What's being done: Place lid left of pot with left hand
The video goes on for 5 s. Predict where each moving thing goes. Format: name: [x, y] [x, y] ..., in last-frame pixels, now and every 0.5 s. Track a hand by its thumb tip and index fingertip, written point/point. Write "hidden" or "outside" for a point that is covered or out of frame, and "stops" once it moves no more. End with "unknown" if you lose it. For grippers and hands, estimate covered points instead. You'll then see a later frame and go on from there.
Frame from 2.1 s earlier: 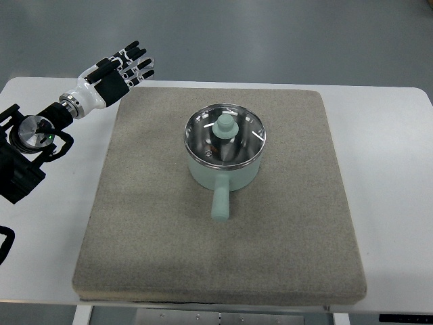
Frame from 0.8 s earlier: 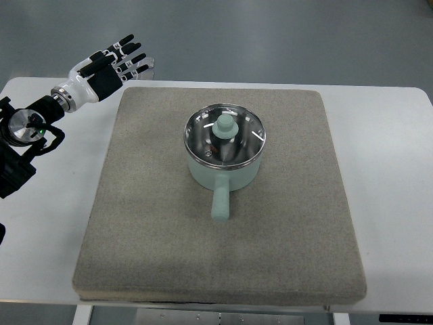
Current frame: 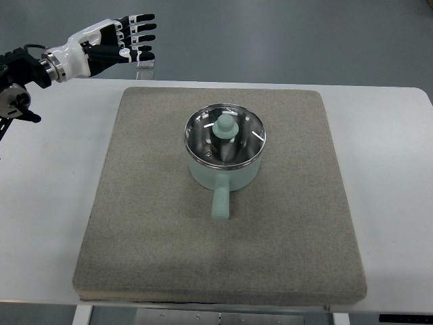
black and white robot hand: [153, 56]/[154, 16] [170, 85]/[192, 30] [184, 99]/[229, 50] [200, 116]/[252, 78] [209, 128]/[261, 96] [214, 134]/[263, 104] [215, 135]/[255, 113] [215, 135]/[249, 118] [216, 134]/[242, 121] [218, 130]/[240, 121] [219, 124]/[238, 116]

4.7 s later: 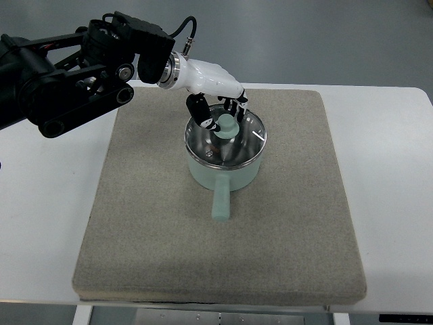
glass lid with mint green knob: [225, 135] [225, 128] [225, 120] [207, 113] [160, 104] [124, 104] [135, 136] [139, 137] stops
black and white robot hand: [219, 129]/[239, 121] [219, 122]/[238, 113] [219, 114]/[236, 105] [200, 106]/[216, 98] [153, 99]/[168, 89] [117, 100]/[131, 89] [128, 132]/[141, 122] [131, 134]/[144, 124] [134, 119]/[142, 83] [131, 98]/[130, 50] [115, 69]/[106, 35]

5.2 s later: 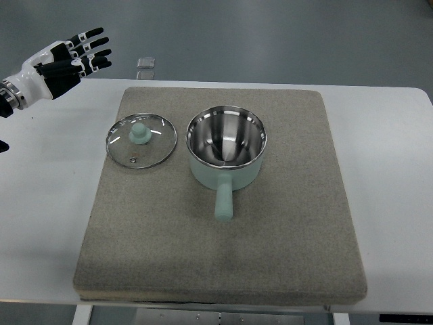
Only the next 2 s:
black and white robot hand: [106, 61]/[102, 30] [87, 63]/[97, 34] [69, 65]/[93, 39] stops

